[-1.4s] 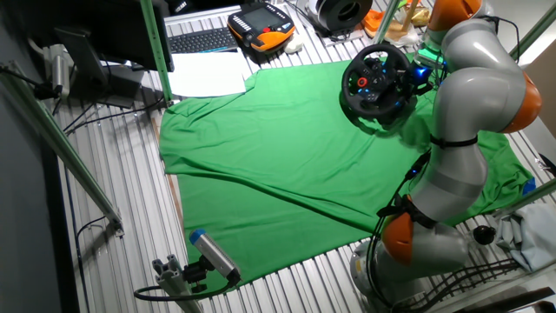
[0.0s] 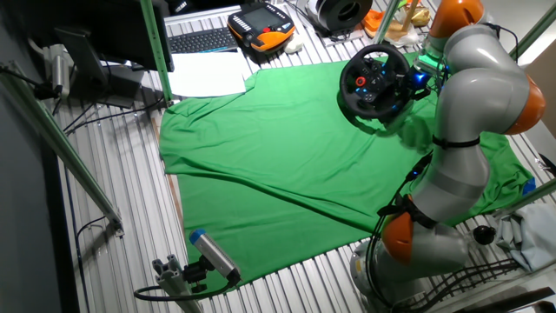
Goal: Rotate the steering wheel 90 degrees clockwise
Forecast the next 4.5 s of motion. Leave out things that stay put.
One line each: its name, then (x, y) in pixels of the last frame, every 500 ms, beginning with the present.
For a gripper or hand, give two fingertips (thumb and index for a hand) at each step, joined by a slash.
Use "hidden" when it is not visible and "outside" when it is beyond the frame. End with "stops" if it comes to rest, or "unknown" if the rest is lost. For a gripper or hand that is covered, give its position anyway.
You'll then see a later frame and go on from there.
human hand: outside outside outside outside outside outside outside (216, 5)/(212, 10) (220, 21)/(218, 31) (210, 30)/(204, 42)
gripper: (395, 100)/(402, 104) (394, 101)/(402, 104) (393, 101)/(400, 105) (393, 101)/(400, 105) (390, 99)/(402, 106) (388, 93)/(403, 102) (387, 93)/(399, 99) (391, 96)/(393, 97) stops

